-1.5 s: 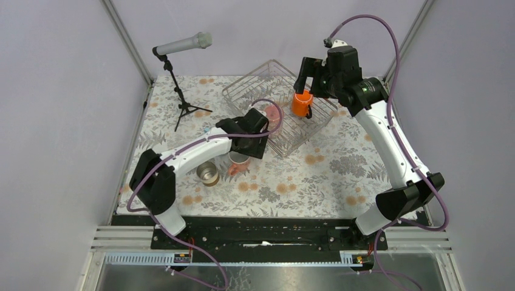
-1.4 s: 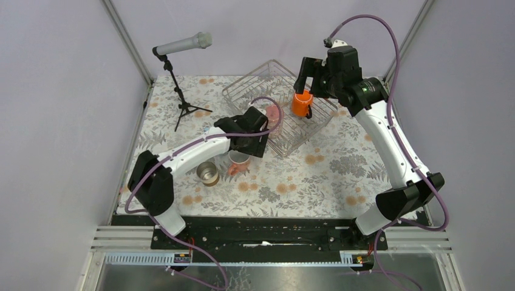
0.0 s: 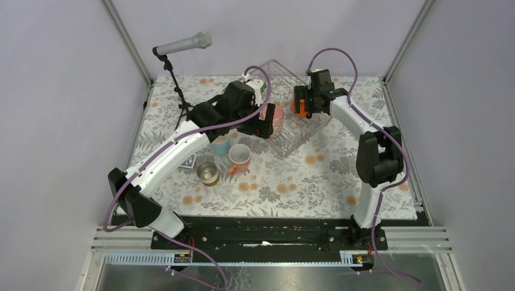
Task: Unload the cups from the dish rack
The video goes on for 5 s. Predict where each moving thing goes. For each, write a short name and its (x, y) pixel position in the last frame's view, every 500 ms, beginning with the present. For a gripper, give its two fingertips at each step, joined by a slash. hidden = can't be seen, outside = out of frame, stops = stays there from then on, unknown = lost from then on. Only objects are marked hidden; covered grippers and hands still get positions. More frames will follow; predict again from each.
orange mug: (302, 104) (301, 104) (301, 103) (300, 102) (298, 94) (296, 83) (290, 77) (282, 81) (278, 79) (274, 76) (273, 81)
robot's left gripper: (249, 125)/(272, 131) (248, 124)/(271, 129) (248, 123)/(271, 128) (250, 124)/(273, 127) (255, 120)/(276, 114) (265, 105)/(278, 93) (271, 95)/(280, 81) (271, 85)/(273, 73) (268, 79)/(263, 74) (268, 78)/(264, 75) (272, 77)/(272, 77)
robot's right gripper: (297, 110)/(317, 109) (303, 113)/(318, 111) (301, 114)/(310, 113) (302, 112)/(305, 112) (301, 107)/(304, 107) (299, 95)/(302, 95) (291, 90)/(294, 90) (283, 96)/(286, 96) (276, 94)/(278, 94) (276, 92)/(278, 92) (278, 97)/(280, 98)

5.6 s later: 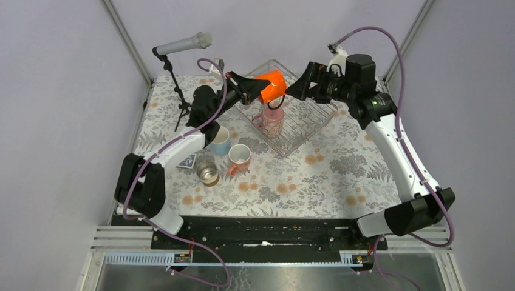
orange mug: (270, 88) (261, 126) (264, 168) (266, 183) stops
robot's left gripper: (269, 81)/(269, 81) (263, 118)/(263, 118) (274, 176)/(275, 176) (276, 192)/(276, 192) (273, 188)/(277, 191) (267, 172)/(287, 186) (249, 147)/(272, 156) (230, 139)/(253, 141) stops
robot's right gripper: (286, 90)/(304, 93) (303, 86)/(325, 91) (303, 89)/(325, 95) (307, 90)/(330, 96) (306, 90)/(330, 96) (306, 90)/(330, 96) (300, 95)/(323, 100) (270, 104)/(292, 102) (265, 114)/(284, 106) (264, 119)/(283, 109) (263, 119)/(282, 109)

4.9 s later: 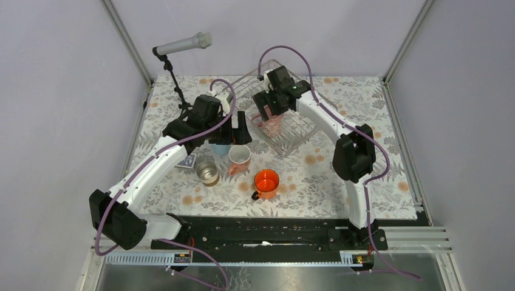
pink patterned mug: (271, 121) (279, 120) (287, 119) (292, 119) (293, 121) (293, 123) (294, 123) (296, 122) (296, 119) (295, 111) (295, 102)
robot's left gripper: (230, 139)/(251, 139) (233, 138)/(254, 138) (246, 117)/(265, 117) (261, 105)/(276, 115) (269, 106)/(278, 121) (274, 109)/(279, 122) (280, 114)/(283, 123) (285, 120)/(285, 121) (284, 119)/(285, 120) (282, 116)/(284, 117) (286, 111)/(288, 110)
robot's right gripper: (263, 119)/(282, 109) (263, 116)/(280, 108) (272, 115)/(290, 107) (287, 115)/(306, 108) (285, 117)/(304, 109) (284, 111)/(302, 102) (291, 102)/(312, 96) (295, 93)/(317, 89) (297, 95)/(319, 93) (301, 95)/(323, 98) (296, 98)/(315, 106)

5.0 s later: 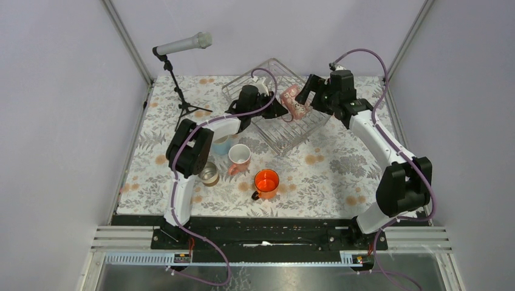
pink patterned mug: (295, 102) (295, 94) (296, 90) (299, 87) (304, 84) (319, 89) (338, 123) (330, 163) (320, 168) (311, 174) (306, 176)
robot's left gripper: (286, 111)/(287, 110) (290, 104)/(291, 104) (292, 101)/(293, 101) (295, 102)/(296, 101) (295, 95)/(301, 89) (284, 93)/(295, 91) (265, 103)/(283, 105) (251, 118)/(270, 120) (248, 120)/(268, 123) stops
robot's right gripper: (296, 98)/(316, 105) (301, 98)/(317, 108) (297, 86)/(304, 96) (299, 83)/(299, 85) (304, 78)/(305, 80) (316, 77)/(317, 79) (332, 116)/(335, 118) (317, 158)/(320, 159) (299, 172)/(302, 172) (295, 178)/(298, 178) (286, 173)/(302, 173)

